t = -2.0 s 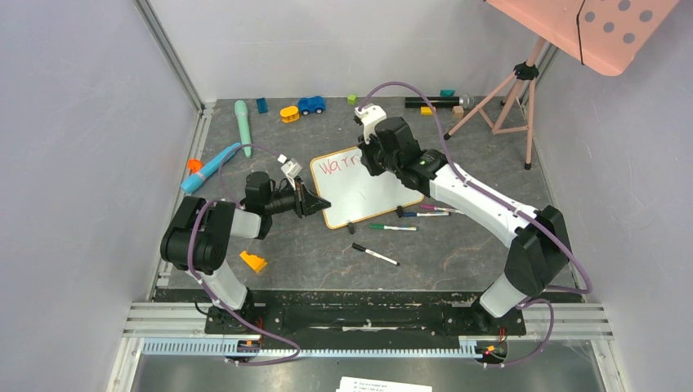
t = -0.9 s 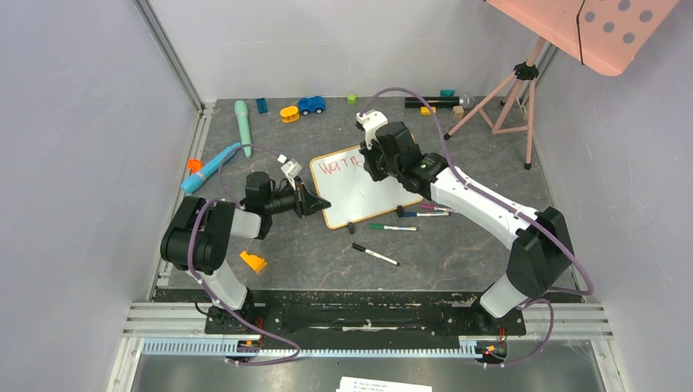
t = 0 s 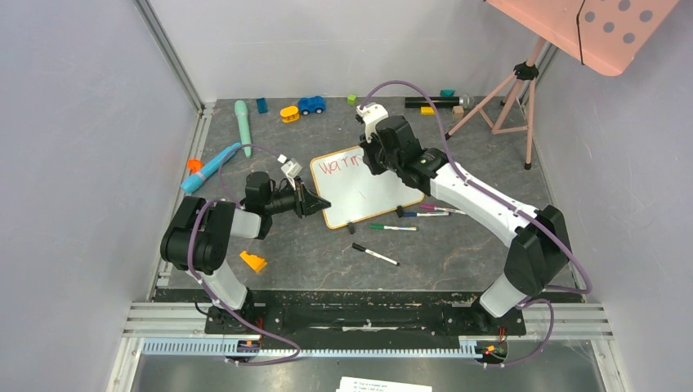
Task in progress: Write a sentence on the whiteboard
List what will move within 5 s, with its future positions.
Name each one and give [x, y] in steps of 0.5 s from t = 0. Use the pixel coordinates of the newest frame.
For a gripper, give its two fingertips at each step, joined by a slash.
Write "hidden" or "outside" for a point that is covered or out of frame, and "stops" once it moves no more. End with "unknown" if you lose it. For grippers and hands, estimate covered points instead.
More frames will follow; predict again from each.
robot's right gripper: [367, 157]/[369, 156] [371, 166]/[373, 165] [373, 163]/[375, 162] [376, 156]/[378, 155] [373, 159]/[375, 158] [373, 158]/[375, 157] [376, 157]/[378, 156] [374, 153]/[376, 152] [373, 152]/[374, 151] [373, 154]/[375, 153] [377, 168]/[379, 167]

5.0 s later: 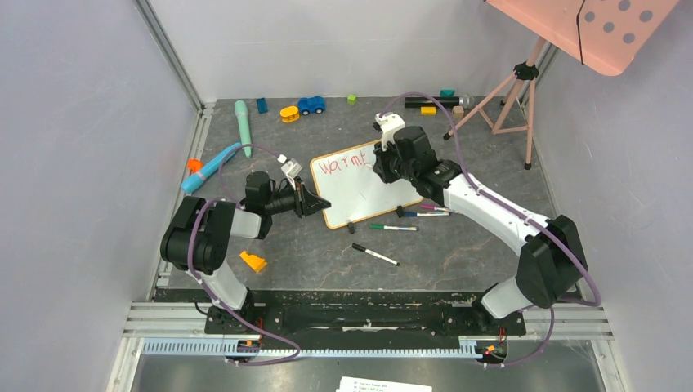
red marker with white barrel: [381, 172] [381, 170] [382, 165] [383, 160] [385, 160] [385, 166] [386, 167] [385, 166] [386, 162] [389, 166] [395, 167]
robot's right gripper: [377, 167]/[378, 166] [378, 166]/[379, 165] [379, 161]/[380, 160] [380, 149]/[382, 148] [379, 151]/[381, 150] [381, 161]/[383, 160] [382, 165]/[384, 164] [380, 159]/[381, 158] [381, 157]/[383, 156] [385, 161]/[386, 160] [387, 165]/[389, 164]

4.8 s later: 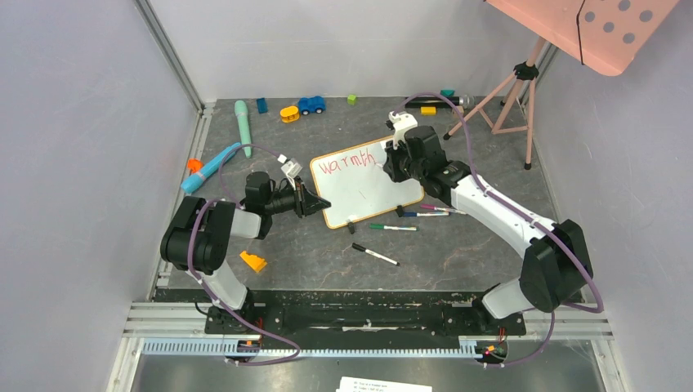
red marker with white barrel: [391, 171] [399, 162] [407, 171] [411, 180] [404, 166] [402, 161] stops
robot's right gripper: [387, 166]/[389, 165] [392, 154]/[394, 153] [401, 173]/[403, 172] [405, 175]/[407, 175] [398, 158]/[399, 157] [395, 153]/[397, 153] stops

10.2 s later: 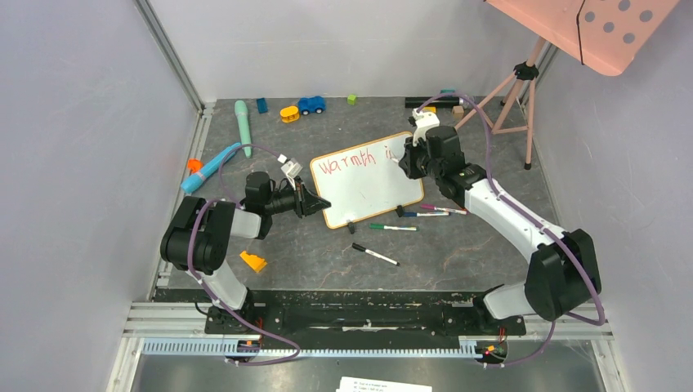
red marker with white barrel: [406, 167] [405, 162] [407, 159] [409, 157] [411, 163] [416, 169] [409, 175] [390, 180] [371, 185] [375, 184] [378, 185]
robot's right gripper: [402, 162]/[404, 161] [401, 158]/[403, 157] [402, 151]/[404, 150] [404, 151]/[406, 150] [407, 159]/[409, 158] [413, 159]/[415, 159] [412, 168]/[414, 167] [386, 181]/[388, 180] [365, 177]/[367, 176] [386, 170]/[388, 169] [378, 177]/[380, 177]

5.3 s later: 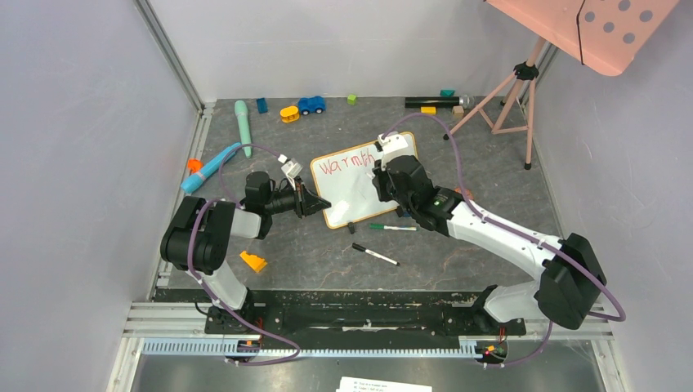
red marker with white barrel: [380, 185] [375, 186] [374, 185] [369, 188] [382, 185] [384, 185] [362, 190] [346, 193] [343, 194] stops
robot's right gripper: [375, 179]/[377, 178] [371, 181]/[373, 180] [369, 179]/[371, 178] [362, 182]/[364, 180] [374, 175]/[376, 174] [392, 170]/[394, 169] [356, 191]/[358, 190] [344, 189]/[346, 187] stops

